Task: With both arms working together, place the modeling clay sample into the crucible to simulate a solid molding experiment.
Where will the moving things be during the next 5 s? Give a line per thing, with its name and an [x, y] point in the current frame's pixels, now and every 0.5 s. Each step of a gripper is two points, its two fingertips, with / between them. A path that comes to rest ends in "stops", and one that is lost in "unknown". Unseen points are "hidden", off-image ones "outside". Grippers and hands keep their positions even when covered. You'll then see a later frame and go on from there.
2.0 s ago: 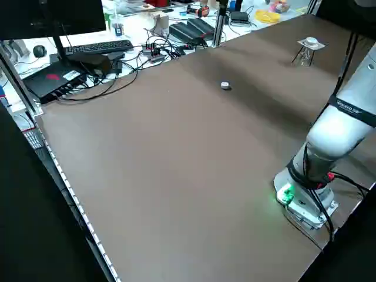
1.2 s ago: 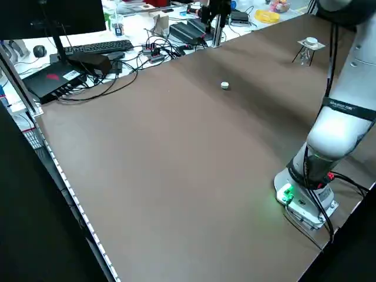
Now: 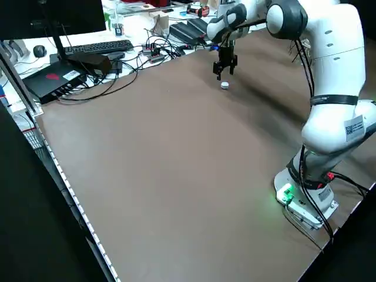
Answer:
white modeling clay sample: [225, 85] [225, 85] [225, 85] [225, 85] [225, 85] [224, 85] [226, 69] [227, 52] [243, 33] [259, 26] [275, 23]
white ceramic crucible: hidden hidden hidden hidden hidden hidden hidden [317, 33] [311, 32] [304, 34] [297, 37]
left gripper: [219, 80]/[231, 74] [218, 83]/[230, 77] [218, 86]/[230, 81] [219, 88]/[229, 83] [221, 89]/[228, 84] [221, 89]/[227, 84] [222, 73]/[228, 68] [223, 56]/[230, 51] [239, 38]/[246, 33] [255, 31]/[262, 25] [271, 27]/[278, 22]
right gripper: outside outside outside outside outside outside outside [321, 33]/[323, 32] [316, 32]/[318, 30] [309, 34]/[311, 32] [302, 38]/[305, 36]

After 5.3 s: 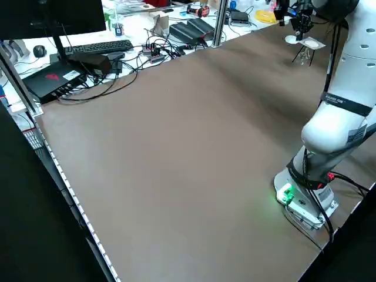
white modeling clay sample: [286, 21] [289, 23] [290, 26] [291, 28] [291, 31] [290, 30] [289, 29] [287, 28] [286, 28] [285, 27] [293, 27]
white ceramic crucible: [292, 39] [291, 39] [290, 37] [291, 36] [291, 34] [290, 32] [289, 31] [287, 29] [286, 29] [285, 28] [293, 28]
left gripper: [282, 25]/[288, 20] [286, 28]/[293, 22] [281, 23]/[290, 19] [273, 17]/[284, 14] [265, 11]/[279, 9] [264, 10]/[279, 9] [265, 11]/[280, 9] [266, 11]/[280, 9] [266, 9]/[281, 7] [266, 7]/[280, 6] [251, 14]/[266, 11]
right gripper: [298, 40]/[300, 38] [296, 40]/[299, 38] [296, 39]/[298, 37] [296, 37]/[298, 35] [296, 35]/[298, 33] [295, 34]/[297, 32] [294, 32]/[296, 31] [293, 31]/[295, 29] [291, 31]/[294, 29] [291, 30]/[293, 28] [298, 30]/[301, 28]

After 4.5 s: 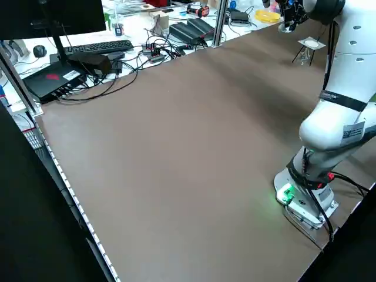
white modeling clay sample: [284, 27] [292, 27] [300, 27] [306, 28] [308, 32] [309, 36] stops
white ceramic crucible: [285, 28] [293, 28] [301, 29] [308, 30] [309, 34] [310, 38] stops
left gripper: [267, 7]/[281, 5] [252, 14]/[267, 11] [237, 20]/[252, 17] [225, 25]/[240, 20] [227, 20]/[244, 16] [230, 15]/[247, 11] [232, 11]/[250, 8] [234, 10]/[252, 7] stops
right gripper: [290, 30]/[293, 28] [298, 30]/[300, 28] [305, 29]/[308, 28] [312, 30]/[314, 28] [313, 33]/[315, 32] [314, 37]/[316, 36] [315, 38]/[317, 37] [314, 35]/[318, 33] [313, 31]/[318, 30] outside outside

